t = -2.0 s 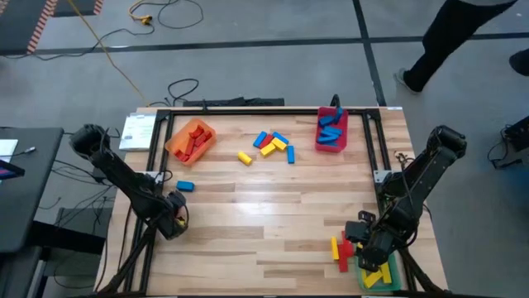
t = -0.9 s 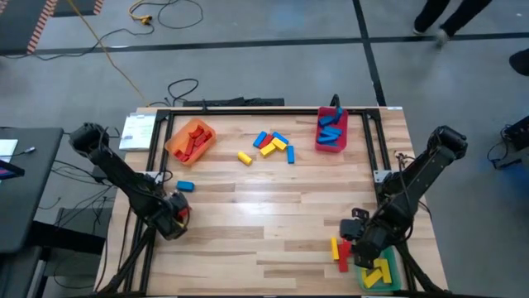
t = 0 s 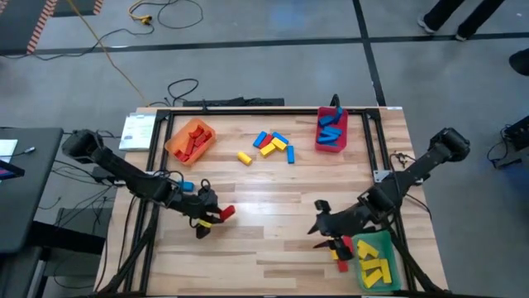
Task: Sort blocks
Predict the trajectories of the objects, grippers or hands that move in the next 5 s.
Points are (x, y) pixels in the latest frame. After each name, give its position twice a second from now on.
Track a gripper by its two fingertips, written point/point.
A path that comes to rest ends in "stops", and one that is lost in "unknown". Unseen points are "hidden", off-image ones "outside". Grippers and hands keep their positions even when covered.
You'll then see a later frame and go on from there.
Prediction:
red block: (226, 213) (228, 213) (230, 214) (231, 214) (234, 216) (236, 217) (236, 219) (236, 220) (236, 222) (234, 227) (233, 229)
robot's left gripper: (224, 214)/(224, 221) (225, 214)/(225, 221) (227, 215)/(226, 222) (228, 215)/(228, 222) (235, 218)/(233, 225) (235, 218)/(233, 225) (235, 221)/(232, 228) (235, 221)/(232, 228) (234, 223)/(231, 230) (232, 229)/(228, 235) (231, 230)/(227, 237)
robot's right gripper: (314, 248)/(309, 234) (306, 241)/(300, 227) (304, 241)/(298, 227) (303, 242)/(297, 228) (277, 240)/(271, 226) (267, 240)/(261, 227) (263, 242)/(257, 228) (261, 243)/(255, 229) (253, 246)/(246, 233) (239, 243)/(232, 230) (238, 237)/(233, 227)

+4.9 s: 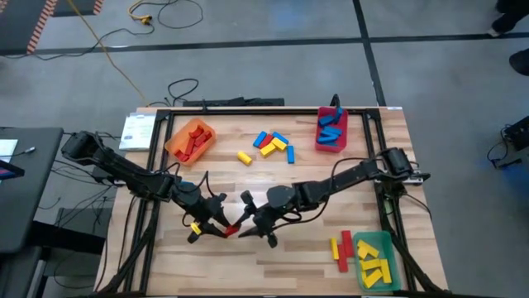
red block: (232, 229) (234, 230) (235, 225) (237, 213) (239, 201) (239, 197) (239, 196) (238, 194) (229, 185) (213, 168) hidden
robot's left gripper: (231, 230)/(227, 237) (233, 230)/(228, 236) (234, 228)/(229, 235) (240, 212)/(236, 223) (241, 197)/(240, 209) (241, 195)/(240, 206) (240, 193)/(240, 199) (240, 191)/(240, 194) (237, 190)/(238, 193) (211, 158)/(212, 161) (192, 143)/(195, 145)
robot's right gripper: (238, 237)/(232, 227) (239, 237)/(234, 228) (238, 234)/(235, 231) (240, 222)/(239, 219) (239, 202)/(239, 199) (238, 199)/(238, 196) (238, 198)/(238, 195) (239, 197)/(239, 193) (243, 198)/(243, 185) (259, 202)/(258, 186) (274, 223)/(272, 207)

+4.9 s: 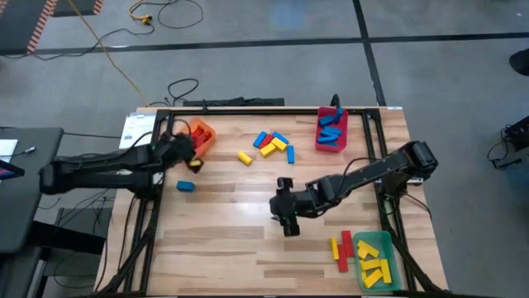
blue block: (185, 186) (185, 186) hidden hidden hidden hidden hidden (219, 190) hidden hidden hidden
robot's left gripper: (194, 144)/(196, 146) (188, 142)/(191, 144) (194, 141)/(202, 149) (208, 176)/(209, 188) (189, 181)/(194, 190) (184, 182)/(189, 192) (184, 185)/(188, 195) (215, 186)/(217, 195) (208, 182)/(209, 194) (211, 186)/(210, 198) (218, 189)/(218, 196)
robot's right gripper: (272, 218)/(271, 203) (281, 233)/(278, 217) (284, 238)/(281, 223) (284, 239)/(280, 223) (284, 239)/(280, 223) (284, 240)/(279, 225) (284, 241)/(279, 225) (284, 242)/(279, 226) stops

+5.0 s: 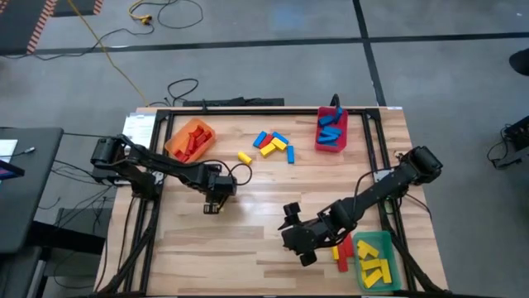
blue block: hidden hidden (254, 199) (255, 197) (260, 194) (265, 191) (275, 183) (300, 157) (325, 131) stops
robot's left gripper: (218, 189)/(218, 196) (233, 196)/(232, 203) (251, 197)/(250, 205) (252, 193)/(251, 201) (257, 194)/(256, 202) (256, 193)/(254, 202) (246, 180)/(247, 193) (245, 196)/(245, 208) (248, 204)/(248, 217) (245, 191)/(247, 203) (243, 168)/(246, 178)
robot's right gripper: (284, 246)/(279, 230) (273, 233)/(271, 217) (259, 215)/(260, 199) (259, 203)/(262, 187) (256, 205)/(258, 189) (257, 202)/(257, 195) (277, 185)/(278, 178) (317, 144)/(321, 138) (327, 134)/(331, 129) (328, 141)/(332, 136) (329, 140)/(336, 134)

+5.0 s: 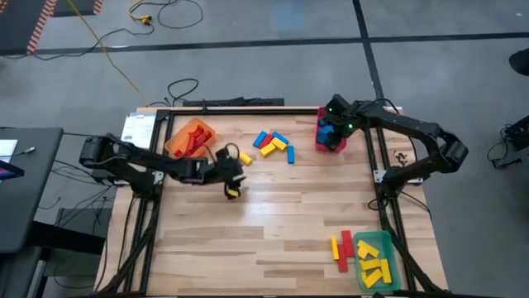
yellow cylinder block: (245, 157) (245, 157) (245, 157) (245, 157) (248, 160) (267, 173) (285, 186) (293, 197) (295, 207) (294, 211) (293, 213)
robot's left gripper: (243, 168)/(246, 178) (243, 153)/(243, 165) (239, 150)/(238, 161) (245, 151)/(243, 161) (245, 159)/(242, 168) (247, 164)/(245, 169) (282, 181)/(279, 187) (303, 197)/(298, 205) (302, 206)/(297, 214) (300, 211)/(295, 218) (300, 212)/(295, 220)
robot's right gripper: (329, 140)/(336, 134) (326, 149)/(332, 140) (314, 177)/(317, 165) (306, 198)/(308, 185) (305, 203)/(306, 189) (302, 210)/(303, 197) (308, 228)/(310, 215) (307, 223)/(313, 211) (298, 212)/(305, 201) (287, 213)/(293, 200) (287, 212)/(291, 205)

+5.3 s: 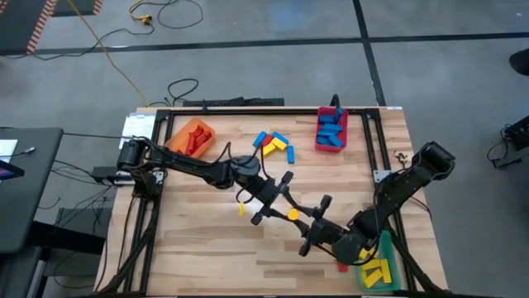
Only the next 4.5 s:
yellow cylinder block: (293, 214) (325, 225) (364, 245) hidden hidden hidden hidden (380, 248) stops
robot's left gripper: (300, 211)/(294, 221) (288, 210)/(280, 223) (277, 225)/(268, 237) (276, 230)/(267, 241) (275, 234)/(266, 246) (274, 235)/(265, 247) (274, 235)/(265, 247) stops
robot's right gripper: (289, 215)/(292, 207) (323, 232)/(324, 224) (372, 255)/(373, 248) (378, 264)/(380, 257) (380, 268)/(382, 260) (379, 268)/(384, 256) (369, 261)/(373, 249) (343, 233)/(350, 223) (338, 223)/(347, 213) (340, 234)/(349, 227)

